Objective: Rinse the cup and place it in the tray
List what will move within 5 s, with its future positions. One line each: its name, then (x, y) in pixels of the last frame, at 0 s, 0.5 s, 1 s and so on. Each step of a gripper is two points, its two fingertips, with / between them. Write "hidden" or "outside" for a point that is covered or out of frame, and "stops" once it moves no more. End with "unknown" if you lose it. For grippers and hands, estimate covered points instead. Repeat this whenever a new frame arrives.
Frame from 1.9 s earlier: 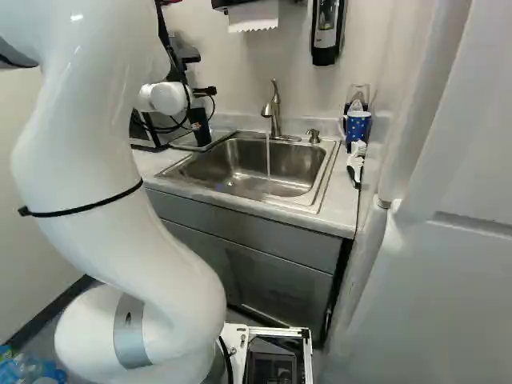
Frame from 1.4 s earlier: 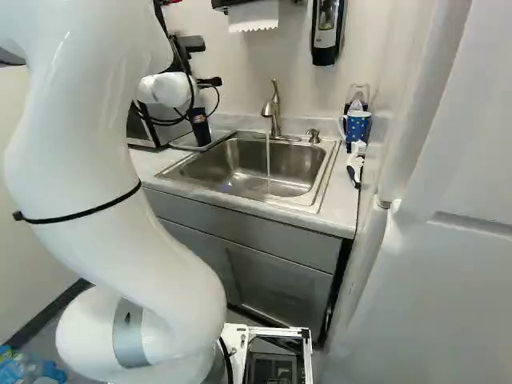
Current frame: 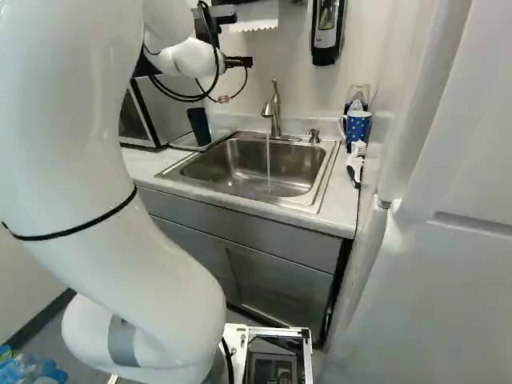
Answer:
black two-finger gripper: (220, 62)/(252, 63) (229, 65)/(260, 67) (237, 68)/(269, 70) (246, 71)/(277, 74) (243, 73)/(275, 76) (240, 75)/(272, 77) (237, 78)/(270, 80) (234, 81)/(270, 83) (236, 85)/(274, 86) (242, 94)/(282, 93) (244, 112)/(286, 111)

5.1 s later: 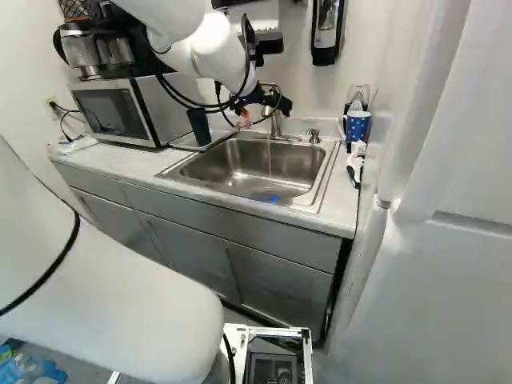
black two-finger gripper: (245, 116)/(287, 115) (242, 123)/(286, 124) (239, 131)/(284, 133) (239, 127)/(284, 131) (245, 120)/(286, 121) (249, 113)/(287, 113) (252, 100)/(288, 100) (251, 88)/(287, 86) (246, 80)/(281, 77) (240, 80)/(274, 75) (236, 81)/(270, 76)

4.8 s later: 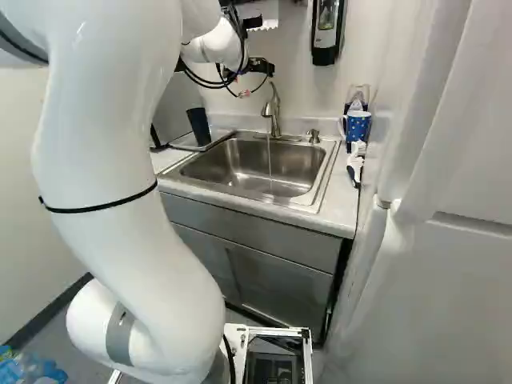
black two-finger gripper: (236, 80)/(270, 75) (235, 83)/(270, 78) (234, 86)/(270, 81) (238, 86)/(275, 81) (242, 85)/(280, 81) (246, 93)/(285, 90) (247, 113)/(286, 110) (242, 129)/(283, 128) (239, 137)/(281, 137) stops

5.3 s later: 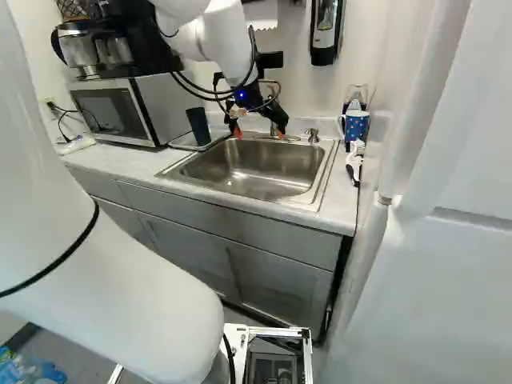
metal faucet lever: (274, 93) (280, 91) (290, 90) (285, 89) (277, 88) (270, 87) stops

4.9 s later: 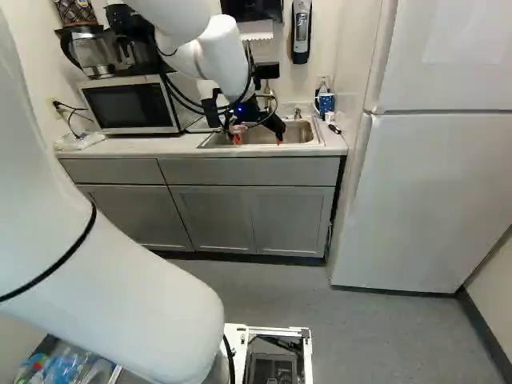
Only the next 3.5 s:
black two-finger gripper: (238, 144)/(278, 145) (234, 150)/(275, 150) (232, 156)/(273, 156) (228, 164)/(268, 165) (224, 172)/(264, 173) (220, 178)/(260, 179) (217, 182)/(257, 183) (216, 184)/(256, 185)

